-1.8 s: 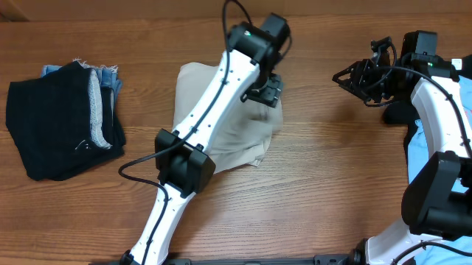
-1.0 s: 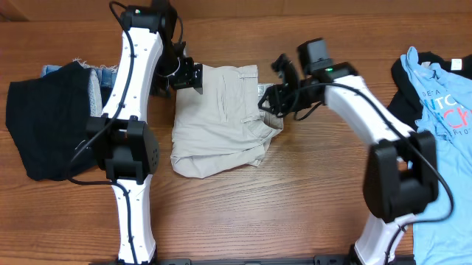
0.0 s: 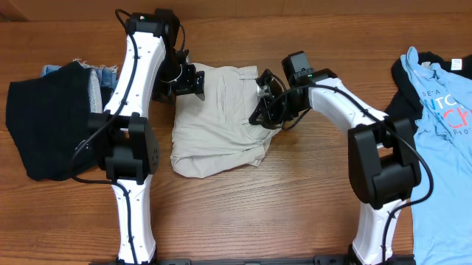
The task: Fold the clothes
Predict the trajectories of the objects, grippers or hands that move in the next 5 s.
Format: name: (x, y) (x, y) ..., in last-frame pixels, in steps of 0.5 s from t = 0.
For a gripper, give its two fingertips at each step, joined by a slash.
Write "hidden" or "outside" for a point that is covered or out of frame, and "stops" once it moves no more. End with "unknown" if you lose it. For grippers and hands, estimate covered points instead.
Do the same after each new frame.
beige folded shorts: (221, 120) (221, 120) (221, 126) (226, 126) (231, 126) (235, 126) (235, 125) (236, 126) (236, 131) stops
robot's left gripper: (174, 102)/(204, 98) (174, 101)/(204, 97) (173, 102)/(204, 97) (173, 108)/(203, 104) (173, 118)/(203, 114) (175, 117)/(202, 114) (184, 116)/(199, 115) (200, 116)/(200, 116) (183, 105)/(197, 103) (203, 107)/(227, 107) (193, 128)/(219, 119)
robot's right gripper: (251, 121)/(251, 121) (256, 131)/(265, 131) (264, 152)/(266, 151) (259, 113)/(269, 113) (259, 117)/(259, 117) (282, 122)/(284, 122) (265, 128)/(268, 128) (278, 145)/(278, 145) (291, 137)/(296, 137) (272, 126)/(288, 125) (276, 120)/(277, 120)

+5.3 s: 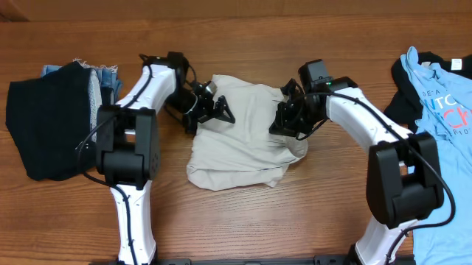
beige folded shorts: (246, 134) (265, 135) (146, 127) (143, 102) (139, 76) (101, 61) (162, 59) (220, 74) (227, 94) (228, 108) (227, 112)
robot's left gripper: (211, 131)/(234, 121) (234, 126)/(235, 126) (146, 98)/(146, 97) (100, 66)/(100, 66) (134, 42)/(134, 43) (92, 39)/(93, 39) (137, 30)/(138, 30) (261, 81)/(261, 81) (233, 89)/(234, 89) (178, 99)/(197, 102) (166, 98)/(183, 99)
robot's right gripper: (270, 132)/(270, 132) (268, 135)/(268, 135) (271, 118)/(271, 118) (270, 117)/(271, 117) (271, 118)/(271, 118) (271, 119)/(271, 119) (286, 113)/(286, 113) (329, 106)/(330, 107) (323, 105)/(324, 106) (321, 104)/(322, 105) (272, 116)/(282, 116)

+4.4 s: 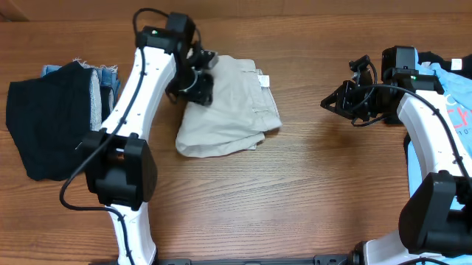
beige folded shorts: (229, 107) (227, 111) (225, 115) (223, 119) (256, 120) (267, 122) (272, 124) (281, 126) (281, 126) (287, 125) (294, 126)
robot's left gripper: (199, 98)/(210, 101) (156, 101)/(172, 100) (169, 86)/(185, 86) (172, 88)/(187, 87) (183, 100)/(202, 99) (215, 125)/(218, 126) (211, 123)/(211, 123) (210, 121)/(231, 117) (215, 128)/(241, 115) (220, 127)/(244, 115) (265, 133)/(283, 121)
robot's right gripper: (321, 104)/(323, 105) (285, 106)/(292, 106) (240, 119)/(249, 117) (246, 142)/(246, 142) (290, 128)/(293, 129) (278, 130)/(288, 132) (297, 173)/(299, 174) (293, 149)/(305, 153) (277, 121)/(282, 124) (295, 135)/(298, 138) (295, 135)/(298, 138)

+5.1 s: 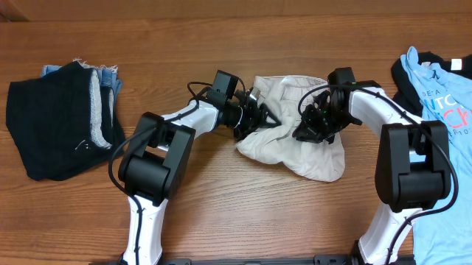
beige folded shorts: (295, 127) (294, 127) (292, 127) (282, 126) (137, 88) (72, 99) (71, 116) (69, 119) stops
robot's left gripper: (267, 134)/(279, 125) (243, 128)/(256, 115) (263, 131)/(281, 127) (260, 126)/(261, 125) (138, 85)/(140, 85) (56, 101)/(60, 100) outside/(29, 113) (46, 127)/(47, 127) (48, 114)/(60, 104) (86, 76)/(124, 83) (135, 86)/(176, 96)
robot's right gripper: (295, 135)/(298, 138) (295, 135)/(299, 138) (295, 135)/(299, 138) (302, 128)/(305, 129) (313, 87)/(317, 88) (314, 91)/(317, 92) (314, 92)/(317, 93) (314, 91)/(318, 92) (312, 86)/(318, 87) (321, 96)/(359, 81) (322, 101)/(360, 86)

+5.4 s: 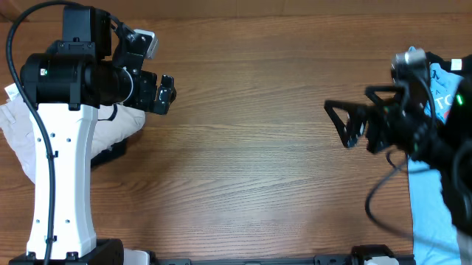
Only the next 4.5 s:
robot's left gripper: (135, 86)/(176, 95) (135, 86)/(176, 95) (135, 86)/(176, 95) (135, 86)/(176, 95) (137, 88)/(178, 99) (153, 91)/(193, 110) (125, 148)/(170, 157) (133, 153)/(174, 159) stops
robot's right gripper: (324, 110)/(363, 94) (333, 157)/(374, 149) (323, 171)/(360, 162) stops

